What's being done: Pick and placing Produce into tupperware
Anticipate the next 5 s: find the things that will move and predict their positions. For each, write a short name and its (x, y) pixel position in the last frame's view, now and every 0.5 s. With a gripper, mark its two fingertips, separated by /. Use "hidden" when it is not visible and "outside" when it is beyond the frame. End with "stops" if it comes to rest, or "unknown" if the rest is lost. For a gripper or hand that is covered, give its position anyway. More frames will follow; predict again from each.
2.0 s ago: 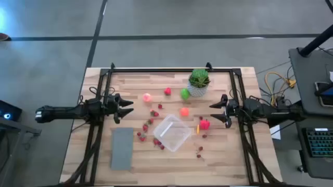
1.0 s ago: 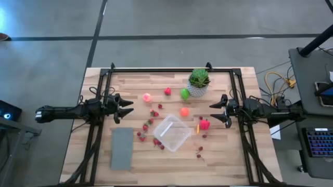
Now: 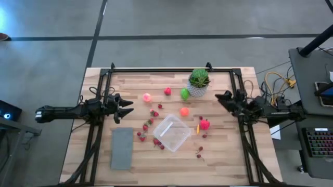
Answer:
red toy pomegranate: (204, 124) (204, 124) (204, 124) (204, 124) (204, 124) (204, 124) (204, 124) (204, 124) (204, 124) (204, 124) (197, 121)
robot's left gripper: (134, 104)/(134, 110) (129, 94)/(127, 96) (127, 89)/(125, 90) (130, 94)/(129, 96) (134, 104)/(134, 108) stops
robot's right gripper: (217, 99)/(215, 95) (228, 79)/(225, 81) (217, 88)/(214, 89) (213, 111)/(219, 109) (209, 122)/(218, 121) (206, 125)/(214, 123) (200, 126)/(210, 123) (200, 125)/(210, 124) (200, 124)/(210, 124) (200, 124)/(209, 124) (194, 120)/(202, 119)

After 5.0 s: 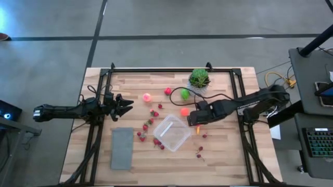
red toy pomegranate: (197, 121) hidden hidden (166, 132) (168, 132) stops
robot's left gripper: (134, 103)/(134, 108) (134, 103)/(134, 108) (135, 104)/(134, 107) (135, 105)/(134, 108) (138, 93)/(141, 96) (146, 96)/(149, 102) (146, 92)/(148, 99) (149, 93)/(151, 99) (151, 85)/(154, 91) (147, 88)/(151, 95) (145, 93)/(149, 101)
robot's right gripper: (194, 120)/(202, 119) (179, 123)/(186, 120) (173, 131)/(180, 125) (178, 125)/(186, 117) (195, 110)/(206, 105) (200, 106)/(212, 102) (211, 101)/(223, 98) (221, 98)/(232, 96) stops

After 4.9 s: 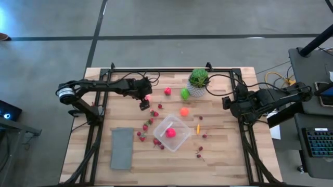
red toy pomegranate: (171, 133) (171, 133) (171, 133) (171, 133) (171, 133) (171, 133) (171, 133) (171, 134) (173, 137) stops
pink toy peach: (147, 97) (147, 97) (149, 97) (150, 97) (154, 101) (161, 113) (168, 126) (172, 126) stops
robot's left gripper: (145, 93)/(148, 101) (147, 94)/(150, 101) (148, 95)/(151, 102) (148, 95)/(151, 102) (151, 93)/(153, 100) (159, 104)/(161, 111) (169, 127)/(170, 134) (170, 120)/(173, 127) (166, 118)/(171, 126) (153, 92)/(160, 98) (157, 88)/(163, 93)
robot's right gripper: (222, 98)/(233, 95) (222, 99)/(234, 96) (223, 99)/(234, 96) (222, 99)/(234, 96) (223, 99)/(234, 96) (222, 101)/(233, 96) (220, 105)/(230, 99) (220, 106)/(229, 101) (220, 105)/(229, 100) (220, 106)/(229, 100) (213, 113)/(222, 109)

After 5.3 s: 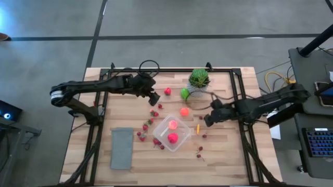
dark red cherry: (201, 118) hidden hidden hidden hidden hidden hidden hidden hidden hidden (178, 127)
robot's left gripper: (154, 90)/(159, 96) (150, 92)/(154, 99) (150, 92)/(155, 99) (150, 92)/(155, 99) (150, 92)/(155, 99) (150, 92)/(155, 99) (150, 92)/(155, 99) (146, 94)/(150, 102) (138, 99)/(142, 106) (138, 113)/(140, 120) (137, 127)/(136, 136)
robot's right gripper: (203, 119)/(212, 113) (198, 123)/(206, 119) (198, 121)/(205, 117) (198, 119)/(204, 115) (198, 119)/(202, 116) (200, 119)/(201, 117) (199, 119)/(200, 118) (183, 117)/(185, 116) (178, 131)/(180, 130) (179, 133)/(183, 128) (186, 130)/(191, 123)

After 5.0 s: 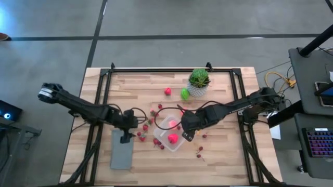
dark red cherry: (139, 134) (139, 134) (139, 134) (139, 134) hidden hidden (165, 136) (163, 134) stops
robot's left gripper: (137, 127)/(136, 136) (139, 129)/(138, 138) (140, 131)/(140, 137) (140, 133)/(140, 137) (140, 132)/(140, 135) (153, 126)/(153, 130) (164, 133)/(164, 136) (165, 130)/(166, 138) (147, 121)/(149, 128) (142, 118)/(144, 125) (139, 115)/(142, 121)
robot's right gripper: (186, 130)/(191, 123) (187, 130)/(192, 123) (187, 129)/(192, 123) (188, 129)/(192, 123) (188, 127)/(192, 121) (195, 121)/(200, 115) (204, 124)/(209, 117) (210, 134)/(216, 126) (209, 139)/(214, 131) (206, 141)/(209, 132) (204, 139)/(207, 130)

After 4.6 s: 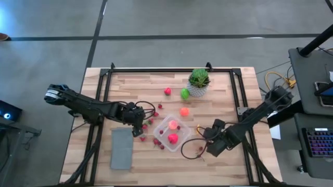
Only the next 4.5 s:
robot's right gripper: (206, 141)/(209, 132) (203, 140)/(206, 131) (203, 140)/(206, 132) (203, 140)/(206, 133) (203, 139)/(205, 135) (202, 137)/(203, 135) (202, 137)/(203, 135) (192, 130)/(193, 129) (179, 133)/(180, 132) (175, 126)/(178, 120)

